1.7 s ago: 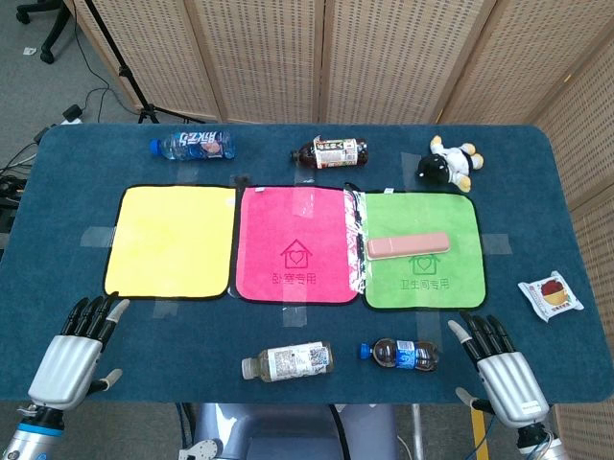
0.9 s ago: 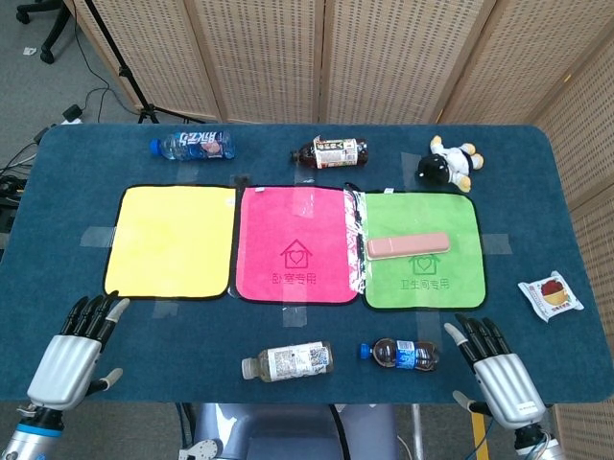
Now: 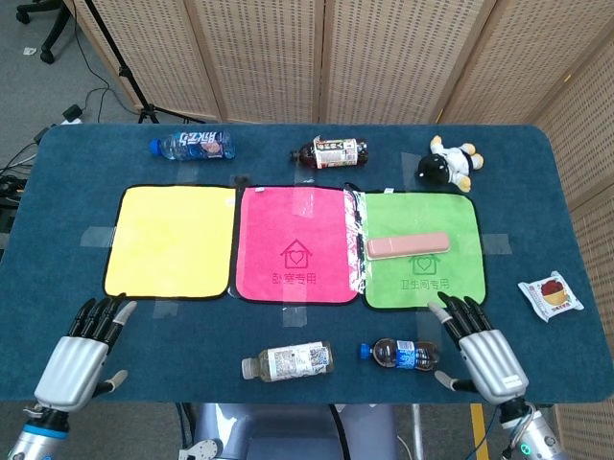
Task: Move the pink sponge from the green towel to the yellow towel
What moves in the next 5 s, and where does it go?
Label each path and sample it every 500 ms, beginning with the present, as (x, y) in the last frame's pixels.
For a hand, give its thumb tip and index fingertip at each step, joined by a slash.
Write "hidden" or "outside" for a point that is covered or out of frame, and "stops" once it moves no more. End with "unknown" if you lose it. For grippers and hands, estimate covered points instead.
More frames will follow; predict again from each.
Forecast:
pink rectangular sponge: (408, 245) (408, 245) (408, 245) (408, 245) (408, 245) (408, 245) (408, 245) (405, 246) (400, 246) (388, 247) (367, 250)
left robot hand: (126, 373)/(135, 303) (126, 367)/(133, 298) (127, 363)/(132, 295) (131, 363)/(136, 295) (135, 364)/(143, 298) (137, 367)/(145, 301) (138, 369)/(146, 302) (139, 369)/(147, 302) stops
right robot hand: (436, 374)/(430, 305) (405, 322)/(411, 258) (388, 270)/(401, 217) (415, 233)/(422, 200) (447, 238)/(458, 208) (447, 247)/(456, 218) (441, 252)/(449, 224) (434, 255)/(441, 226) (426, 258)/(432, 228) (416, 263)/(421, 233) (395, 269)/(398, 238)

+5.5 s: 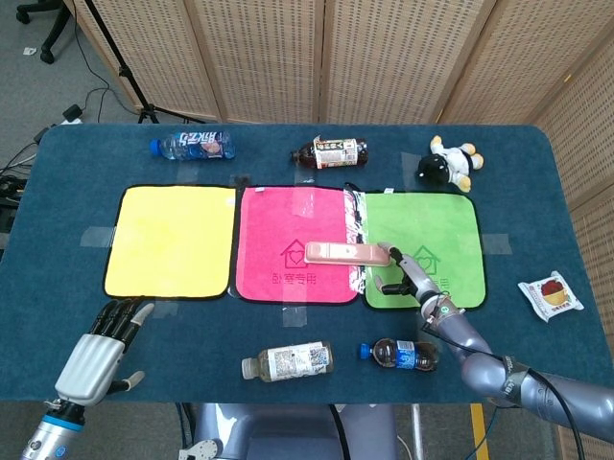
pink rectangular sponge: (347, 254) (324, 253) (309, 251) (297, 248) (293, 245) stops
left robot hand: (143, 373)/(153, 306) (143, 373)/(152, 305) (143, 373)/(152, 305) (142, 372)/(151, 304) (142, 372)/(150, 304) (141, 372)/(149, 304) (140, 373)/(149, 305) (143, 377)/(155, 309) (157, 369)/(175, 304) (177, 353)/(203, 292) (214, 320)/(252, 267)
right robot hand: (377, 277)/(379, 244) (354, 284)/(355, 251) (337, 291)/(337, 256) (317, 299)/(317, 264) (298, 307)/(297, 271) (301, 307)/(296, 267) (342, 320)/(333, 274) (423, 351)/(415, 302) (466, 360)/(464, 308) (493, 361)/(497, 308) (495, 357)/(501, 303)

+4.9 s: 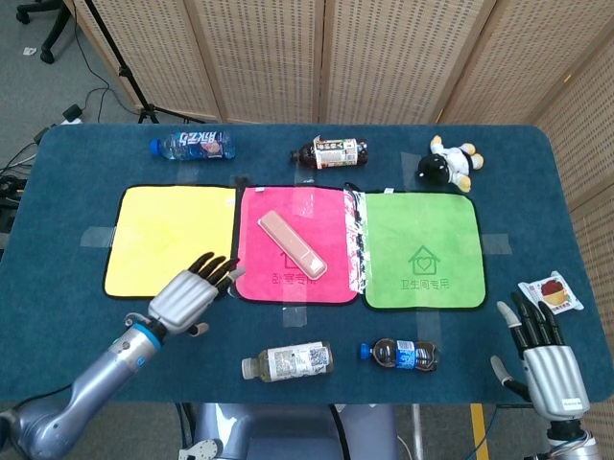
pink rectangular sponge: (293, 245) (293, 245) (293, 245) (293, 245) (290, 245) (280, 244) (261, 243) (240, 243) (209, 242) (180, 240) (166, 239)
left robot hand: (207, 326)/(244, 270) (241, 297)/(286, 254) (275, 285)/(319, 250) (286, 287)/(329, 253) (281, 286)/(322, 255) (263, 286)/(304, 256) (241, 286)/(281, 255) (219, 289)/(258, 256) (185, 291)/(224, 256) (165, 280)/(202, 237) (167, 260)/(205, 201)
right robot hand: (494, 358)/(499, 304) (501, 354)/(508, 299) (513, 348)/(525, 294) (514, 346)/(526, 292) (512, 346)/(524, 292) (508, 348)/(518, 295) (503, 350)/(512, 297) (498, 353)/(507, 299) (495, 355)/(501, 301) (489, 357)/(494, 303) (484, 359)/(487, 306)

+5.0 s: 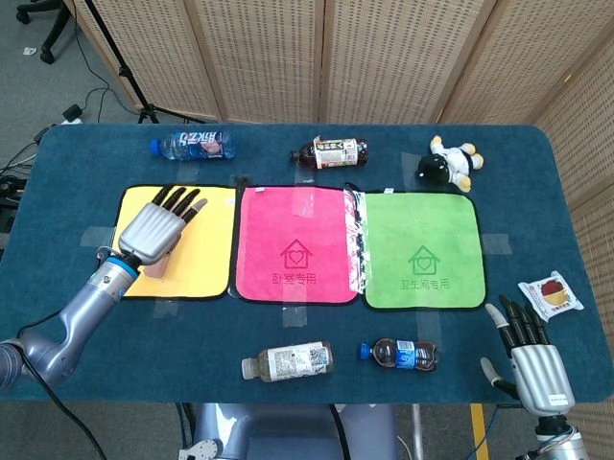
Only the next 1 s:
left robot hand: (167, 260)/(205, 201) (173, 284)/(190, 218) (122, 366)/(130, 294)
right robot hand: (484, 359)/(487, 306) (471, 352)/(475, 297) (466, 355)/(469, 299)

